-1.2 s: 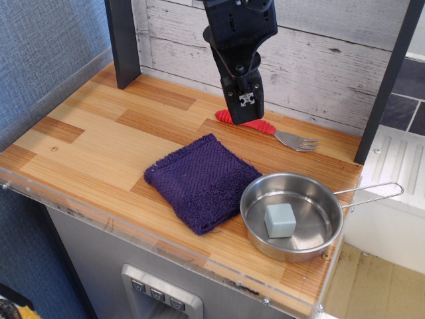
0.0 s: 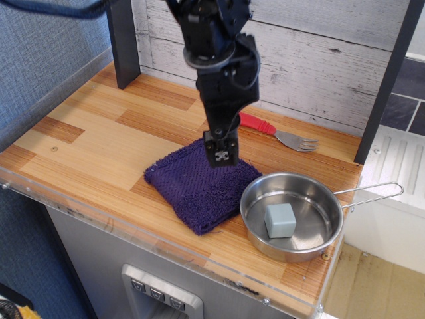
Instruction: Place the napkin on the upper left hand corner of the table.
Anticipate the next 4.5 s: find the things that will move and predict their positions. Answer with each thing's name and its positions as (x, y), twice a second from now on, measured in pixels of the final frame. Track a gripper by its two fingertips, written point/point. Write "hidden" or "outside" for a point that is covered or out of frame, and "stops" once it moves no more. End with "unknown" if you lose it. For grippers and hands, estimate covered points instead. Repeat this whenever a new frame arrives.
purple folded napkin: (202, 183) (202, 183) (202, 183) (184, 171) (155, 152) (130, 135) (121, 128) (112, 120) stops
black robot gripper: (224, 166)/(222, 161) (208, 188)/(207, 183) (204, 202)/(203, 196) (186, 190)/(186, 184) (156, 169)/(155, 163) (130, 150)/(129, 145) (123, 142)/(122, 136) (115, 133)/(114, 127) (112, 107)/(111, 101) (105, 74)/(104, 69)

